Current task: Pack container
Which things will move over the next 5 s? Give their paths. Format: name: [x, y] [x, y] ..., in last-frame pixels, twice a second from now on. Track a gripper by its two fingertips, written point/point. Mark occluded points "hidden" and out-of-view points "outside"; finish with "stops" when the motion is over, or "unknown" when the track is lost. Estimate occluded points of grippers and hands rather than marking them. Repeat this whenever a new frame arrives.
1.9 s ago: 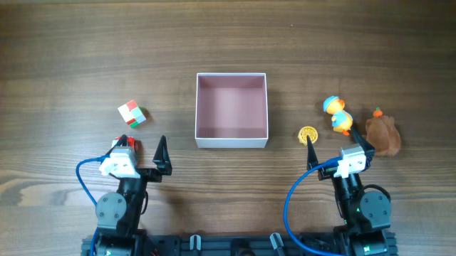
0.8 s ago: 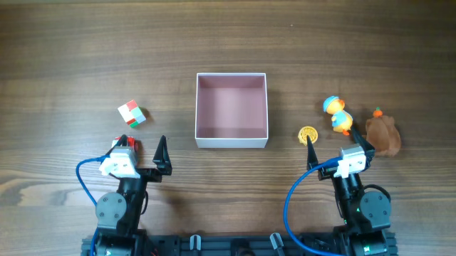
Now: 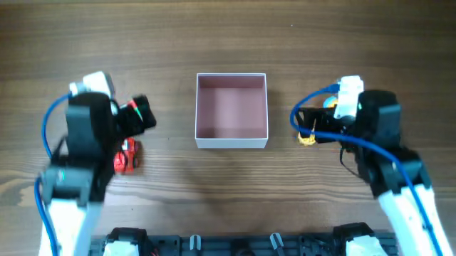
white box with pink interior: [232, 110] [232, 110] [232, 110] [232, 110] [232, 110] [232, 110] [228, 110] [213, 107] [212, 107] stops
red toy truck: [124, 154] [124, 154] [124, 155] [128, 152] [137, 129] [160, 107] [218, 96] [202, 97] [199, 100] hidden [187, 97]
robot's left gripper: [105, 112]/[145, 100] [92, 140]/[128, 126] [112, 155]/[144, 151] [119, 164]/[142, 160] [125, 165]/[137, 162] [161, 90]/[175, 90] [211, 100]/[224, 101] [183, 97]/[216, 99] [207, 100]/[240, 107] [227, 98]/[233, 99] [205, 96]/[212, 96]
robot's right gripper: [298, 110]/[333, 107] [294, 123]/[329, 122] [295, 125]/[329, 124] stops

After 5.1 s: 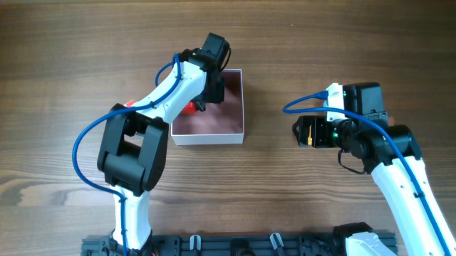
white box with pink interior: [207, 107] [207, 107] [207, 107] [207, 107] [207, 107] [207, 107] [207, 107] [207, 107] [205, 107] [201, 107] [197, 107]
robot's left gripper: [201, 97]/[217, 98] [111, 92]/[148, 76] [120, 123]/[146, 103] [131, 123]/[143, 115] [150, 89]/[164, 82] [215, 104]/[230, 103] [200, 97]/[223, 94] [220, 86]/[238, 86] [231, 89]/[231, 89] [214, 91]/[214, 91] [192, 78]/[227, 78]

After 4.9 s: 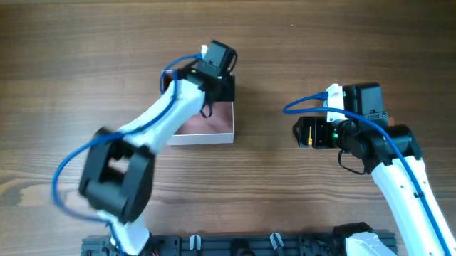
small yellow lattice disc: [308, 135] [308, 135] [308, 135] [308, 135] [304, 136] [244, 86] hidden hidden [216, 90] stops
robot's left gripper: [207, 89]/[230, 90] [105, 103]/[140, 86] [119, 119]/[152, 106] stops
robot's right gripper: [295, 129]/[330, 128] [297, 127]/[332, 131] [290, 131]/[322, 136] [297, 134]/[319, 136] [299, 139]/[315, 141] [228, 79]/[245, 69] [212, 78]/[224, 66] [209, 84]/[226, 67] [211, 88]/[237, 65] [329, 66]/[367, 72] [318, 110]/[350, 117]

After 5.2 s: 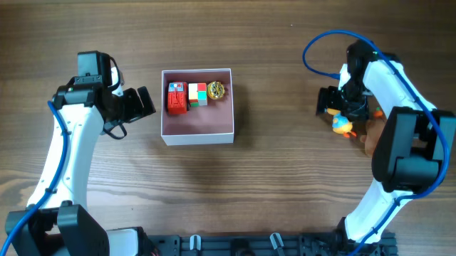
yellow and blue toy duck: [338, 117] [335, 118] [288, 100] [215, 74] [216, 92] [215, 108] [213, 104] stops
robot's right gripper: [319, 115]/[346, 121] [332, 120]/[333, 120] [297, 85]/[298, 85] [218, 73]/[219, 73] [213, 88]/[214, 88] [203, 83]/[221, 91] [206, 87]/[224, 94] [350, 68]/[389, 79] [378, 113]/[415, 125] [369, 131]/[403, 142] [365, 131]/[396, 142]

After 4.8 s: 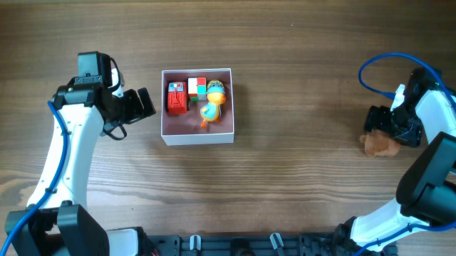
brown plush animal: [381, 135] [379, 136] [314, 112] [248, 89] [188, 109] [188, 116] [189, 118] stops
robot's left gripper: [120, 122]/[152, 108] [120, 122]/[152, 108] [120, 122]/[152, 108] [88, 126]/[117, 104] [72, 134]/[98, 107] [72, 134]/[98, 107] [72, 134]/[98, 107] [72, 134]/[98, 107] [74, 133]/[101, 107] [139, 87]/[175, 96] [135, 91]/[172, 100]
robot's right gripper: [366, 130]/[398, 141] [369, 133]/[391, 141] [372, 134]/[381, 138] [288, 65]/[298, 60] [188, 112]/[191, 102] [187, 130]/[196, 97] [183, 118]/[190, 95] [193, 126]/[193, 125] [196, 110]/[196, 110] [301, 40]/[341, 42] [328, 60]/[367, 69]

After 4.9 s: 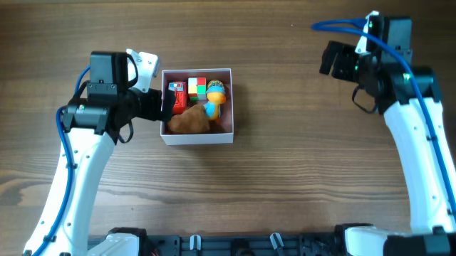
robot's left gripper: [138, 90]/[174, 99] [128, 111]/[167, 118] [126, 139]/[165, 142] [126, 139]/[164, 142] [126, 139]/[165, 142] [126, 139]/[165, 142] [126, 139]/[165, 142] [126, 140]/[165, 142] [120, 143]/[159, 145] [119, 136]/[156, 136] [118, 136]/[156, 136]
robot's right gripper: [327, 55]/[365, 64] [332, 115]/[369, 125] [329, 139]/[363, 150] [329, 139]/[362, 151] [336, 142]/[377, 143] [324, 129]/[366, 123] [318, 133]/[357, 128] stops

